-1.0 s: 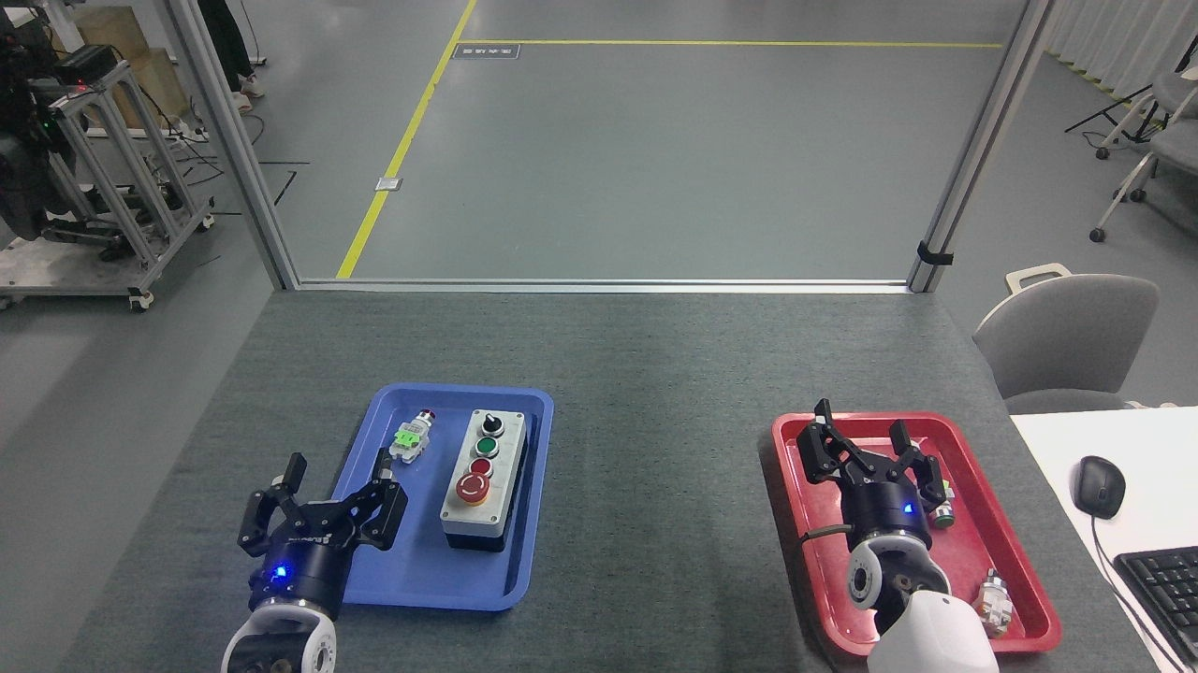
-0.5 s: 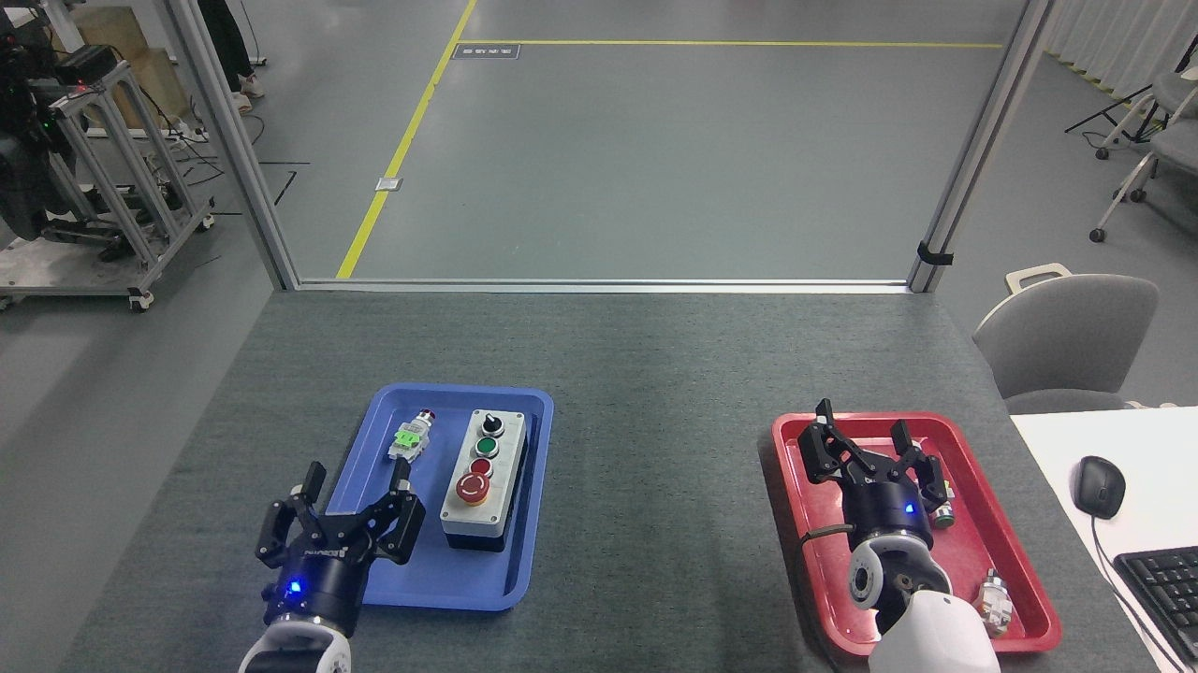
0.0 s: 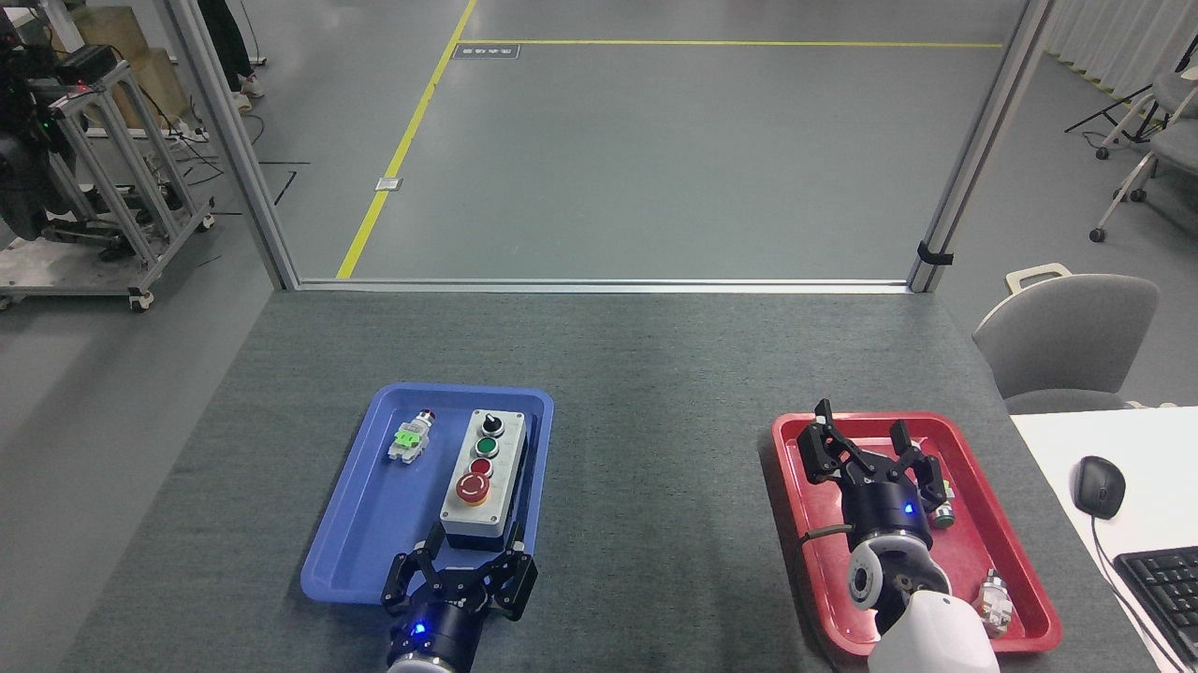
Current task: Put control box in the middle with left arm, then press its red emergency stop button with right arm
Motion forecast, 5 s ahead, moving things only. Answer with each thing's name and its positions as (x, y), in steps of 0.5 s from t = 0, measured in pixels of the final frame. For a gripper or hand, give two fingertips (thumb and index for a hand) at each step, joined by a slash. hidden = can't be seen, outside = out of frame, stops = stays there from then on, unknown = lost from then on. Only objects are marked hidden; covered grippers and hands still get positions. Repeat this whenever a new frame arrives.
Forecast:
grey control box with buttons: (485, 479) (485, 479) (485, 479) (485, 479) (490, 479) (497, 473) (498, 423) (571, 416) (666, 473) (680, 505) (679, 520)
left robot hand: (436, 531)/(518, 540) (431, 518)/(515, 533) (429, 510)/(513, 533) (432, 509)/(515, 529) (442, 514)/(533, 520) (448, 505)/(532, 508) (446, 461)/(528, 465) (515, 451)/(598, 470) (606, 492)/(686, 531) (617, 516)/(695, 565) (621, 519)/(695, 580)
robot's left gripper: (438, 525)/(509, 522) (432, 517)/(503, 514) (429, 511)/(501, 512) (432, 509)/(502, 510) (451, 502)/(520, 502) (476, 486)/(506, 486) (486, 430)/(486, 430) (574, 425)/(574, 425) (652, 493)/(652, 493) (647, 513)/(683, 534) (641, 507)/(706, 545)

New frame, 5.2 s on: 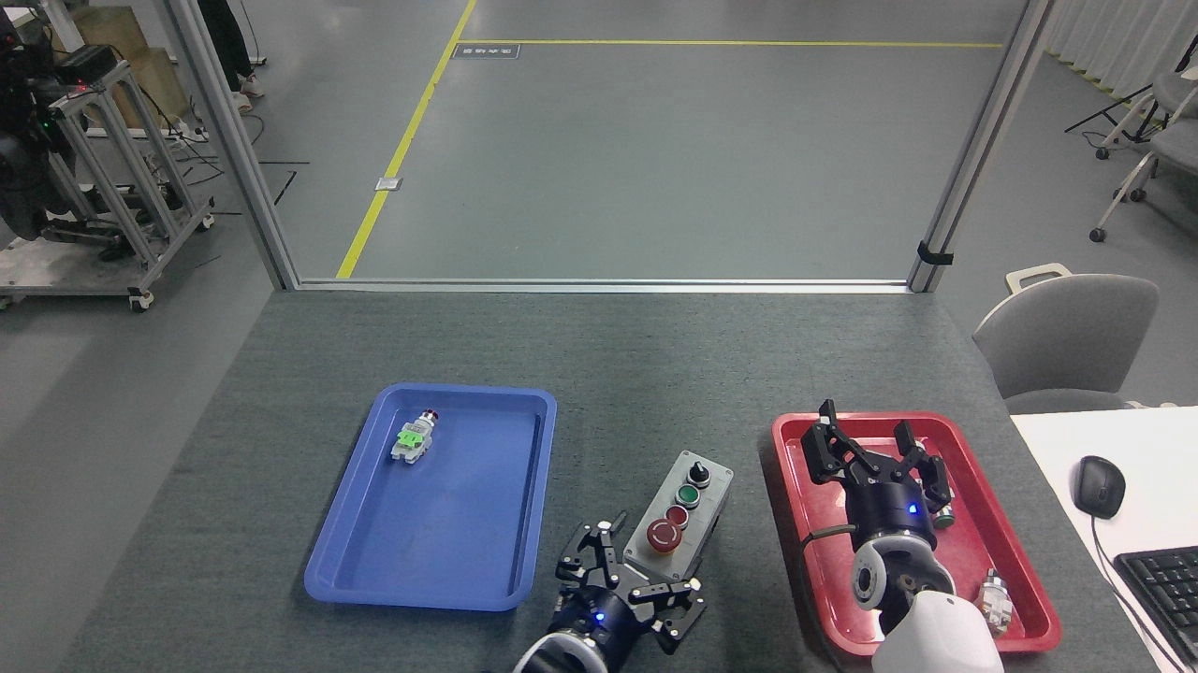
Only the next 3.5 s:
left robot hand: (622, 518)/(694, 583) (471, 484)/(551, 510) (367, 425)/(448, 423) (348, 400)/(427, 398) (337, 396)/(416, 391) (342, 408)/(421, 403) (346, 441)/(424, 437) (348, 469)/(425, 466)
right robot hand: (904, 426)/(829, 402) (904, 426)/(829, 401) (906, 422)/(831, 399) (895, 410)/(827, 394) (806, 429)/(756, 425) (683, 499)/(643, 498) (684, 498)/(645, 498) (696, 467)/(661, 469)
robot's left gripper: (621, 514)/(688, 551) (465, 484)/(538, 504) (363, 423)/(435, 415) (339, 400)/(410, 396) (343, 397)/(413, 391) (342, 403)/(412, 396) (349, 458)/(418, 451) (351, 472)/(420, 464)
robot's right gripper: (898, 423)/(829, 405) (897, 422)/(828, 404) (898, 421)/(829, 404) (904, 413)/(834, 395) (765, 403)/(765, 403) (636, 516)/(636, 516) (640, 525)/(640, 525) (744, 421)/(694, 431)

